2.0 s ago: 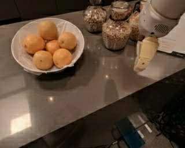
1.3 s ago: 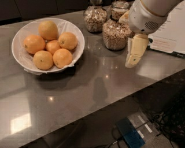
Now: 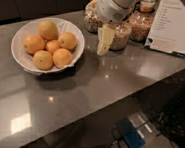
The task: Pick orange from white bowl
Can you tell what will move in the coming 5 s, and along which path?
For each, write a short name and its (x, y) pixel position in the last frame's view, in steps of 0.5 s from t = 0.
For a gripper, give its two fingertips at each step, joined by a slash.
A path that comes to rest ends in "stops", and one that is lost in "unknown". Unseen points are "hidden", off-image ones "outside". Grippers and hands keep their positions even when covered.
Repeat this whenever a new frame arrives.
robot gripper: (99, 54)/(86, 8) (88, 48)/(75, 5) (84, 46)/(72, 5) (78, 47)/(69, 7) (70, 47)/(66, 9) (65, 43)/(67, 8) (64, 35)/(72, 1) (62, 36)/(70, 1) (58, 35)/(63, 1) (52, 36)/(53, 3) (48, 36)/(48, 5)

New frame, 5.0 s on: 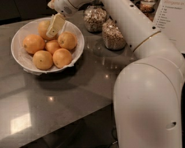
robot gripper: (48, 36)/(48, 5) (49, 37)/(49, 3) (49, 40)/(49, 8) (48, 42)/(49, 13) (47, 42)/(48, 14) (46, 40)/(47, 17) (46, 40)/(47, 18) (44, 40)/(45, 19) (43, 39)/(43, 20) (43, 38)/(42, 20) (45, 39)/(46, 20)

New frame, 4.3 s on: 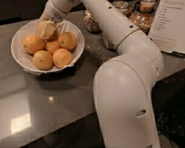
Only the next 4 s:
orange: (48, 30) (49, 30) (51, 29) (51, 29) (51, 29) (51, 29) (52, 27) (53, 25) (56, 20)
robot gripper: (42, 38)/(41, 20) (45, 39)/(44, 20) (47, 39)/(48, 20) (49, 40)/(50, 20) (48, 40)/(49, 20) (48, 39)/(49, 20) (50, 37)/(49, 18) (52, 34)/(50, 15) (55, 29)/(52, 11)

